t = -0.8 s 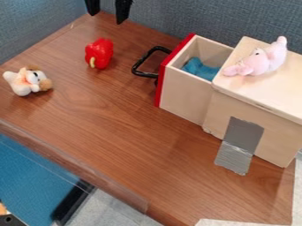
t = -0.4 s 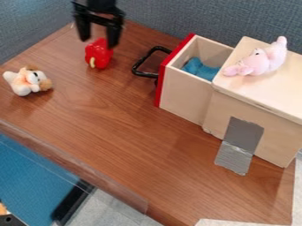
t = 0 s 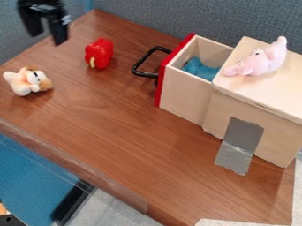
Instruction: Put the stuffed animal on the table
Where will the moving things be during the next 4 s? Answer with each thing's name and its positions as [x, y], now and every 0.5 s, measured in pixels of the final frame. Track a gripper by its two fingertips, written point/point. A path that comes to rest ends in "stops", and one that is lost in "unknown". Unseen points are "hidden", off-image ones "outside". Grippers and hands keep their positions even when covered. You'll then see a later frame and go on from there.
white and brown plush dog: [27, 81] [27, 82] [27, 82] [33, 82] [58, 77] [95, 128] [96, 127] [97, 125] [98, 123]
black robot gripper: [35, 35]/[59, 45] [23, 58]/[45, 68] [10, 81]/[31, 92] [12, 91]/[28, 99] [34, 88]/[49, 96] [71, 136]/[85, 147] [76, 128]/[95, 142] [81, 119]/[104, 137] [86, 111]/[114, 132]

